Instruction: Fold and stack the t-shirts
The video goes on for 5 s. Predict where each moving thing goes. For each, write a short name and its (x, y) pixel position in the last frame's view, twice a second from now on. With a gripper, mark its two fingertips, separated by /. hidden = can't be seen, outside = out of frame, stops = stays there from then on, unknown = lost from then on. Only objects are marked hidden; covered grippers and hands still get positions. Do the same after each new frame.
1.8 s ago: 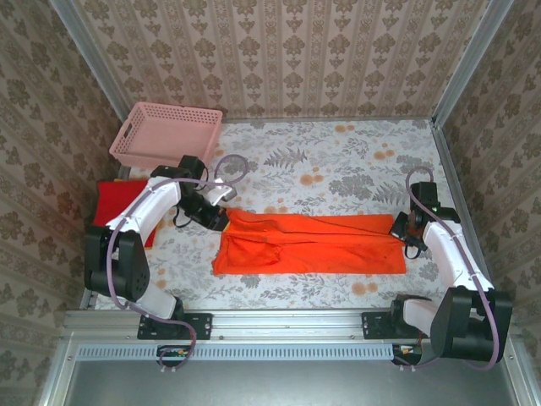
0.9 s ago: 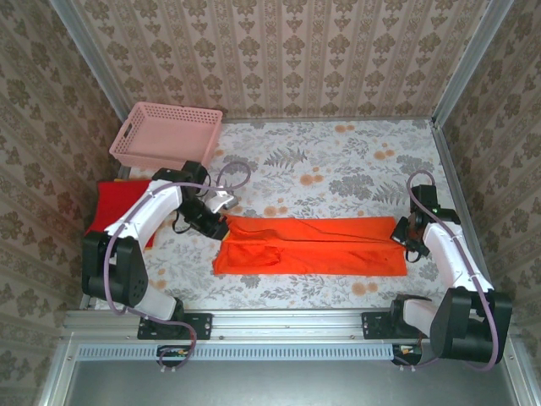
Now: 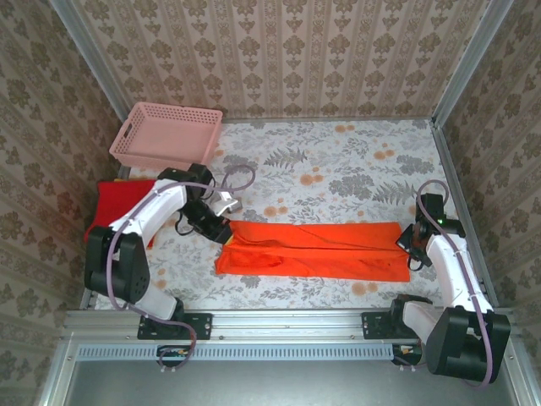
orange t-shirt: (312, 250) (312, 250) (312, 250) (312, 246) (311, 236) (307, 226) (304, 219) (304, 219) (314, 216) (327, 213) (337, 210)
robot's left gripper: (230, 242)/(230, 243) (224, 244)/(236, 249) (239, 231)/(254, 232) (253, 242)/(257, 242) (260, 198)/(264, 198) (266, 176)/(271, 176) (263, 165)/(280, 165) (228, 180)/(254, 180) (210, 199)/(238, 197) (222, 200)/(248, 200) (292, 200)/(308, 219)
robot's right gripper: (413, 251)/(413, 251) (400, 247)/(417, 264) (368, 230)/(387, 240) (347, 234)/(361, 241) (350, 237)/(364, 243) (340, 254)/(354, 258) (325, 238)/(348, 242) (292, 181)/(320, 181) (244, 182)/(266, 182) (278, 154)/(297, 163) (311, 152)/(331, 161)

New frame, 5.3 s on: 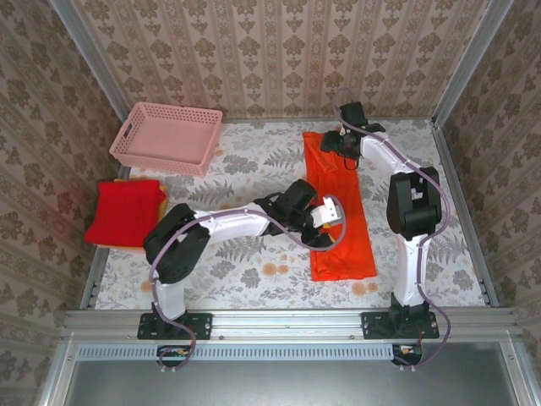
orange t-shirt: (337, 210) (337, 210) (326, 210) (310, 207) (302, 200) (299, 192) (299, 192) (299, 192) (299, 192) (299, 193) (302, 198)
robot's left gripper: (329, 227)/(334, 243) (328, 237)/(330, 245) (311, 239)/(314, 244) (293, 238)/(296, 242) (279, 226)/(283, 229) (279, 217)/(285, 223) (269, 205)/(282, 222) (243, 217)/(254, 247) (233, 229)/(244, 260) stops
robot's right gripper: (327, 147)/(345, 152) (331, 171)/(345, 173) (319, 174)/(332, 176) (301, 171)/(314, 173) (297, 162)/(309, 164) (293, 155)/(313, 159) (307, 169)/(332, 164) (293, 242)/(306, 218) (288, 259)/(292, 241) (290, 260)/(291, 245) (294, 254)/(294, 253)

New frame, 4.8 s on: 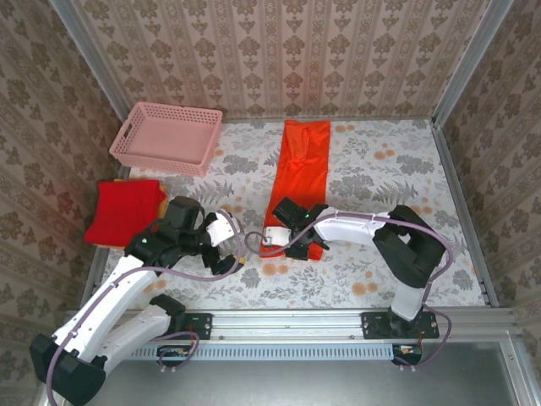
orange t-shirt: (299, 194) (306, 205) (308, 191) (308, 182) (308, 180) (308, 180) (308, 180) (308, 179) (309, 186) (314, 201) (314, 201)
robot's left gripper: (232, 229)/(243, 259) (236, 223)/(248, 252) (241, 219)/(253, 248) (244, 218)/(256, 247) (245, 219)/(256, 248) (246, 219)/(258, 247) (256, 201)/(278, 216) (279, 185)/(287, 185) (281, 190)/(287, 190) (277, 213)/(290, 213) (257, 182)/(281, 196)
robot's right gripper: (290, 251)/(290, 250) (308, 262)/(308, 262) (311, 216)/(311, 216) (310, 188)/(311, 187) (307, 189)/(307, 189) (305, 192)/(309, 174) (314, 177)/(334, 164) (329, 189)/(337, 190) (333, 197)/(335, 197) (334, 210)/(347, 211) (313, 218)/(329, 199)

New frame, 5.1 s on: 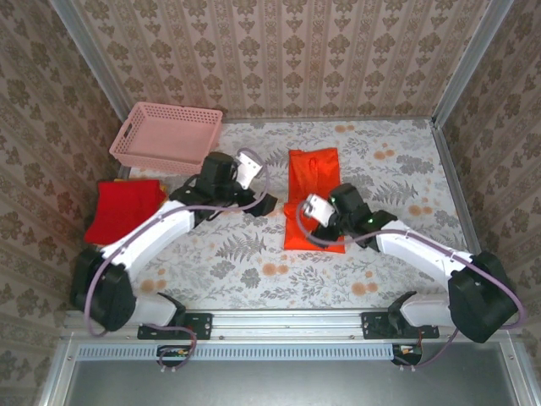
orange t-shirt: (314, 201) (314, 201) (314, 201) (314, 208) (315, 220) (318, 225) (318, 224) (319, 221) (319, 215) (318, 209) (316, 204)
robot's left gripper: (254, 182)/(275, 199) (237, 198)/(253, 228) (239, 203)/(253, 233) (240, 206)/(255, 235) (241, 204)/(256, 231) (251, 203)/(266, 205) (283, 213)/(288, 211) (291, 213)/(291, 213) stops
robot's right gripper: (310, 232)/(322, 209) (310, 256)/(312, 238) (310, 252)/(311, 243) (311, 245)/(311, 245) (315, 261)/(315, 260) (321, 245)/(321, 245) (320, 242)/(320, 242) (321, 240)/(321, 239) (319, 204)/(319, 203) (312, 185)/(312, 185) (305, 183)/(306, 178)

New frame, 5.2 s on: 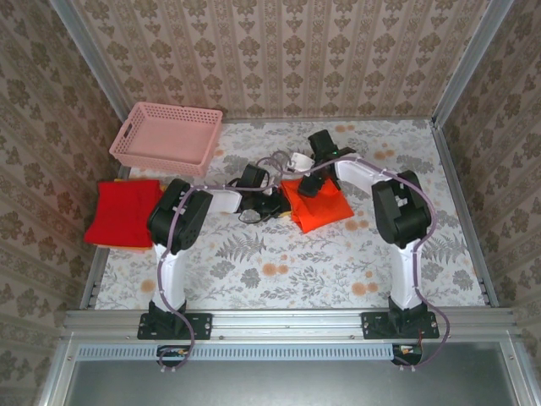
orange t-shirt: (316, 202) (313, 205) (309, 208) (306, 211) (304, 210) stops
robot's left gripper: (291, 213)/(291, 213) (279, 214)/(283, 211) (257, 207)/(273, 199) (270, 200)/(287, 193) (277, 196)/(279, 195) (277, 196)/(279, 196) (278, 197)/(279, 196) (279, 197)/(279, 197) (277, 199)/(281, 198) (268, 193)/(289, 186) (265, 209)/(288, 199)
robot's right gripper: (303, 188)/(311, 168) (324, 161)/(345, 154) (323, 187)/(332, 190) (321, 188)/(338, 195) (319, 189)/(330, 194) (319, 186)/(332, 190) (317, 191)/(319, 191) (325, 183)/(326, 183) (323, 182)/(328, 184) (321, 175)/(343, 181) (318, 205)/(330, 208)

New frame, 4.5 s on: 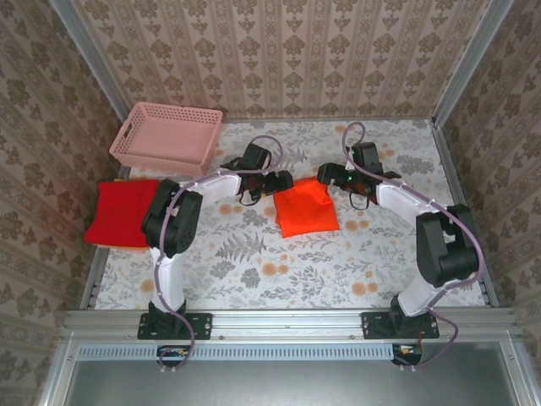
orange t-shirt: (305, 207) (302, 208) (300, 208) (301, 208) (295, 209) (260, 209) (193, 219) (166, 212) (140, 204) (132, 207) (130, 206)
robot's left gripper: (268, 193)/(289, 186) (265, 209)/(289, 200) (271, 215)/(288, 208) (278, 213)/(285, 210) (282, 209)/(283, 209) (244, 202)/(245, 202) (179, 209)/(180, 209) (135, 192)/(135, 192) (124, 190)/(125, 190) (112, 197)/(113, 197) (109, 197)/(112, 198)
robot's right gripper: (321, 175)/(343, 181) (318, 205)/(330, 208) (315, 211)/(321, 213) (314, 211)/(321, 213) (310, 208)/(325, 212) (291, 207)/(313, 198) (253, 213)/(267, 191) (243, 229)/(252, 200) (241, 232)/(249, 203) (239, 233)/(247, 204) (239, 235)/(247, 207)

